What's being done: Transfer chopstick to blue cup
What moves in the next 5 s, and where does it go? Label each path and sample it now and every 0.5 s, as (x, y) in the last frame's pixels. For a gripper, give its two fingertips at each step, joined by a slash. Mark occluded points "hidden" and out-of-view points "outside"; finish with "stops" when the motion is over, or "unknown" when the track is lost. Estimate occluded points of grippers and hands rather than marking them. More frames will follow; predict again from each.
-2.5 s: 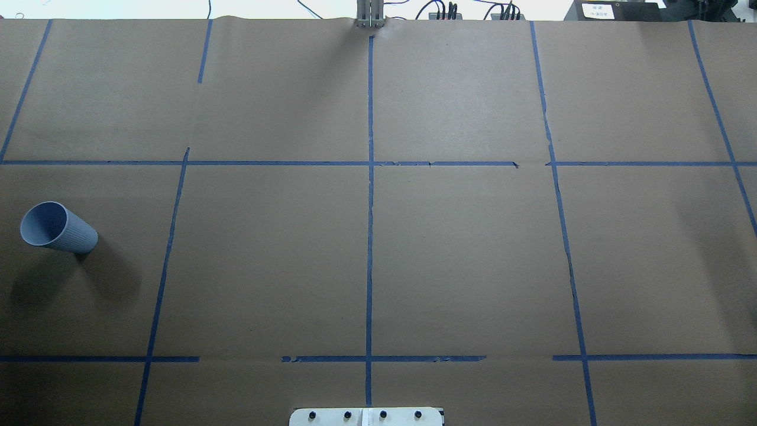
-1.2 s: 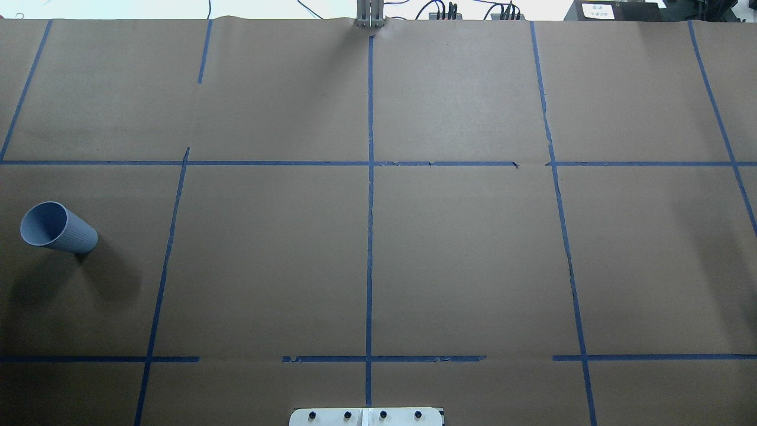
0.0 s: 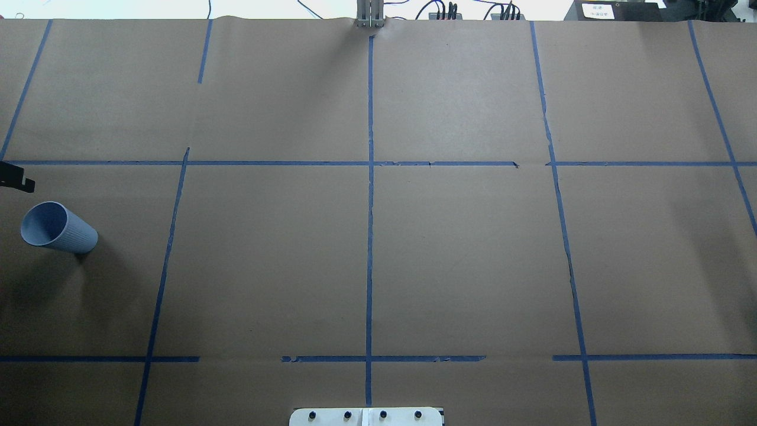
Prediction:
blue plastic cup: (58, 227) (58, 227) (58, 227) (67, 220) (96, 203) (197, 182) (310, 198) (346, 213) (361, 225) (362, 231) (362, 233)
robot's left gripper: outside/(39, 187) (15, 219)/(58, 217) (28, 228)/(64, 228) (52, 227)/(54, 227) (77, 208)/(79, 208) (180, 182)/(182, 182) (306, 201)/(308, 201) (343, 218)/(345, 217) (346, 228)/(348, 228) (348, 235)/(350, 235) (338, 235)/(360, 233)

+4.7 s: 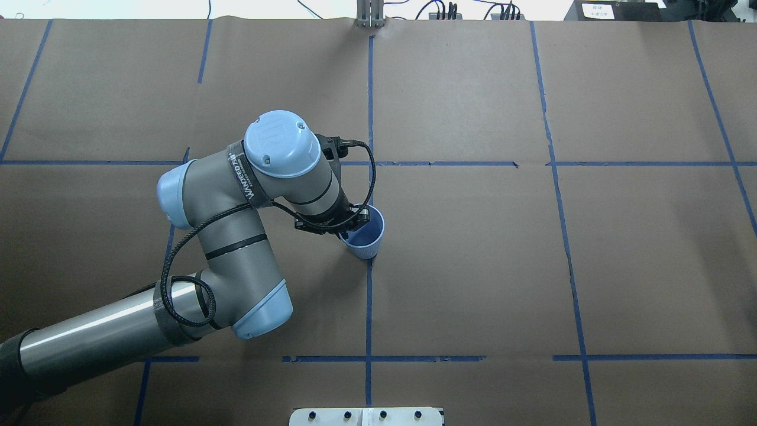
robot's left gripper: (348, 235)/(350, 235) (331, 231)/(364, 229) (249, 194)/(296, 195) (84, 155)/(129, 163) outside outside outside stops

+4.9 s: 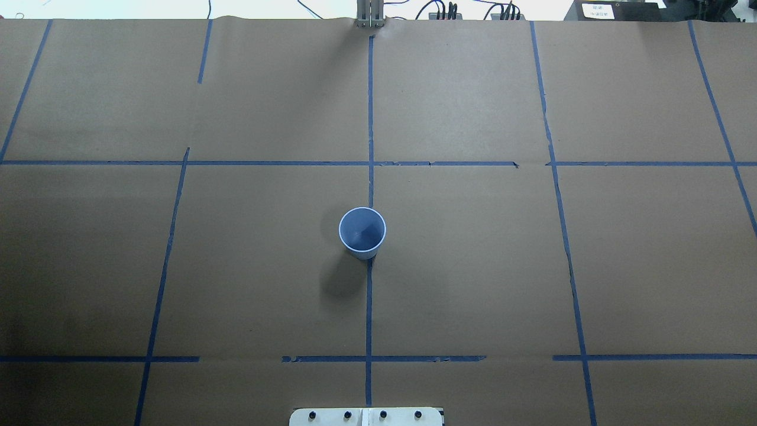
pink chopstick: hidden hidden hidden hidden hidden hidden (700, 162) (591, 176) (483, 190) (417, 191) (371, 189)
robot's right gripper: outside outside outside outside outside outside (706, 116)/(711, 115) (591, 125)/(595, 125) (487, 143)/(492, 143) (408, 147)/(413, 147) (374, 146)/(379, 147)

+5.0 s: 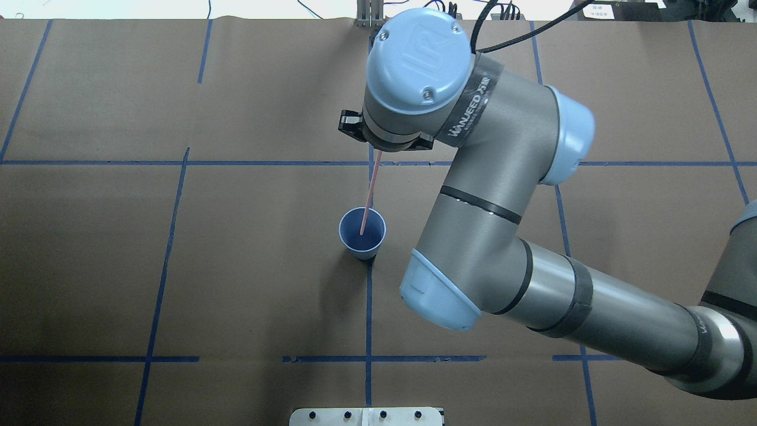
pink chopstick: (371, 188) (365, 201) (369, 214) stops
robot's right gripper: (376, 145)/(381, 146) (369, 164)/(374, 165) (371, 179)/(375, 180) (372, 181)/(381, 182) (358, 163)/(405, 170) (416, 120)/(466, 125) (544, 103)/(592, 100) (709, 122)/(753, 109) outside outside outside

